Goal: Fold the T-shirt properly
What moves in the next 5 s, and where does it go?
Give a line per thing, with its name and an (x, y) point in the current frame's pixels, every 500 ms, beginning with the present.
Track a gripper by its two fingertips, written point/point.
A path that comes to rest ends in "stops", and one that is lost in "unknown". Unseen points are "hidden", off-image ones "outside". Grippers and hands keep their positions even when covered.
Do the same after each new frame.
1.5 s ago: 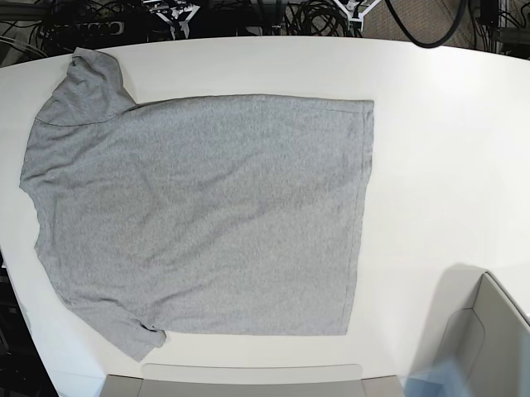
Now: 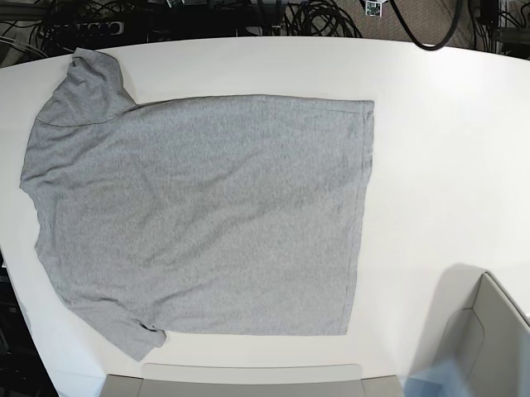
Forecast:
robot's left gripper: outside (397, 3)/(396, 3) (410, 20)/(410, 20) (439, 73)/(438, 72) (422, 140)/(421, 140) (402, 167)/(401, 167) (369, 162)/(369, 162) (367, 152)/(366, 152) (349, 142)/(343, 140) (329, 147)/(323, 144) (330, 150)/(323, 148)
robot's right gripper: outside outside outside (100, 49)/(100, 49) (84, 86)/(84, 86) (55, 91)/(55, 91) (74, 66)/(65, 67) (68, 75)/(62, 75) (31, 99)/(24, 99) (3, 191)/outside (57, 274)/(48, 277)

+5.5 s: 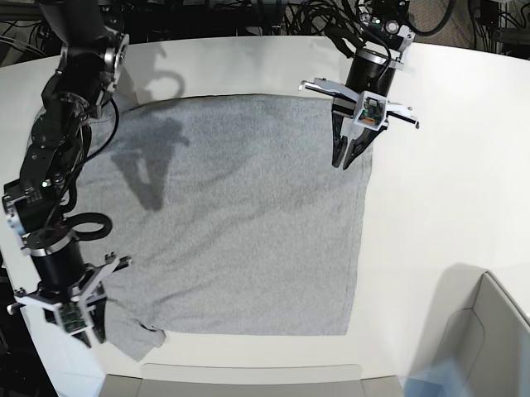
robot's left gripper: (324, 155)/(318, 152) (310, 148)/(303, 145) (308, 159)/(302, 156) (328, 206)/(321, 203) (329, 206)/(322, 204) (346, 195)/(339, 192) (364, 255)/(350, 253) (333, 200)/(319, 196) (331, 181)/(316, 176) (333, 179)/(318, 174) (366, 167)/(353, 165)
robot's right gripper: (94, 334)/(84, 337) outside outside outside outside (232, 303)/(209, 307) (202, 256)/(179, 258) (143, 186)/(128, 182) (69, 87)/(59, 79) (64, 82)/(56, 74) (84, 93)/(74, 85)

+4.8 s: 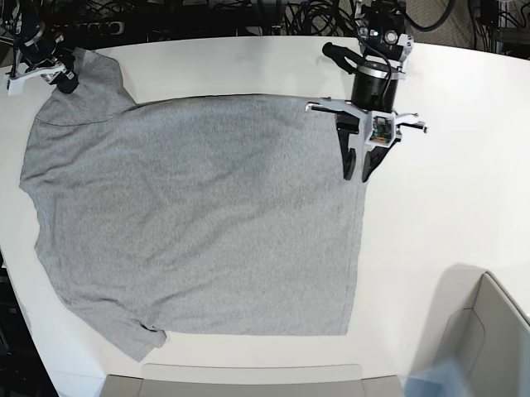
grey T-shirt: (195, 210) (198, 212) (198, 212) (197, 212) (197, 212) (200, 206) (214, 196) (217, 199) (217, 211) (218, 223) (222, 232)
robot's left gripper: (344, 172)/(330, 168) (398, 136)/(390, 140) (380, 119)/(373, 122) (348, 117)/(340, 119) (346, 117)/(345, 117) (360, 115)/(359, 116) (385, 92)/(384, 92) (391, 95)/(389, 95) (395, 135)/(393, 135) (406, 171)/(405, 172) (395, 202)/(394, 202)
robot's right gripper: (70, 85)/(61, 77) (132, 95)/(123, 89) (133, 94)/(123, 88) (114, 87)/(105, 80) (106, 90)/(101, 86) (68, 89)/(68, 89) (50, 91)/(50, 90) (49, 111)/(48, 111) (66, 142)/(65, 142) (70, 176)/(70, 176) (63, 220)/(62, 220)

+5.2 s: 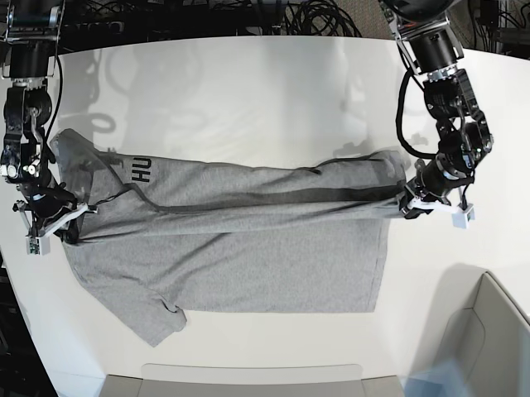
grey T-shirt: (223, 236) (222, 237) (219, 237) (219, 237) (218, 236) (215, 234) (214, 232) (223, 201) (230, 176) stops
robot's left gripper: (398, 215)/(397, 216) (397, 221)/(392, 225) (401, 194)/(395, 197) (399, 176)/(392, 180) (380, 174)/(373, 178) (371, 181)/(370, 182) (391, 169)/(390, 170) (393, 118)/(392, 118) (408, 103)/(407, 103) (409, 102)/(403, 102) (409, 103)/(403, 104)
robot's right gripper: (68, 240)/(67, 240) (83, 247)/(72, 246) (64, 198)/(50, 194) (48, 167)/(37, 160) (55, 165)/(43, 159) (53, 163)/(51, 162) (32, 166)/(29, 165) (51, 111)/(48, 111) (62, 120)/(59, 120) (63, 99)/(49, 99) (32, 151)/(18, 149)

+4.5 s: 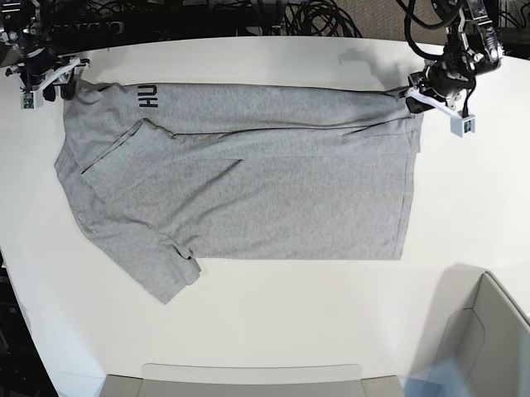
robot's left gripper: (409, 102)/(403, 102) (409, 103)/(403, 104) (406, 107)/(399, 108) (416, 106)/(409, 106) (423, 128)/(416, 129) (423, 134)/(416, 135) (423, 143)/(417, 145) (423, 142)/(416, 144) (423, 148)/(417, 149) (400, 250)/(390, 253) (372, 259)/(361, 259)
robot's right gripper: (63, 99)/(49, 99) (32, 151)/(18, 149) (21, 220)/(5, 218) (34, 226)/(18, 224) (89, 264)/(74, 263) (117, 231)/(103, 232) (83, 229)/(70, 228) (80, 242)/(66, 242) (117, 237)/(103, 237) (122, 232)/(108, 233) (121, 230)/(107, 231)

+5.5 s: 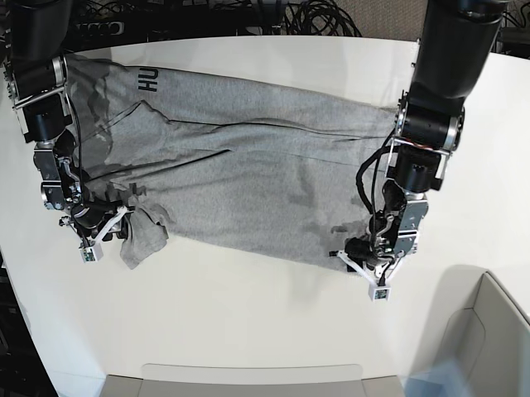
grey T-shirt: (229, 166) (229, 166) (228, 169) (234, 180) (237, 165) (238, 156) (238, 148) (238, 142) stops
robot's left gripper: (355, 262)/(341, 262) (331, 245)/(329, 244) (376, 256)/(374, 256) (390, 264)/(388, 264) (405, 247)/(403, 247) (402, 212)/(400, 212) (416, 200)/(414, 200) (411, 169)/(409, 169) (411, 154)/(409, 153) (424, 152)/(412, 151) (428, 159)/(415, 159)
robot's right gripper: (122, 230)/(108, 232) (126, 230)/(118, 231) (113, 265)/(112, 265) (115, 279)/(114, 280) (110, 249)/(109, 249) (102, 216)/(101, 217) (82, 196)/(81, 196) (80, 161)/(79, 162) (75, 139)/(74, 139) (80, 134)/(66, 136) (80, 134)/(63, 137)

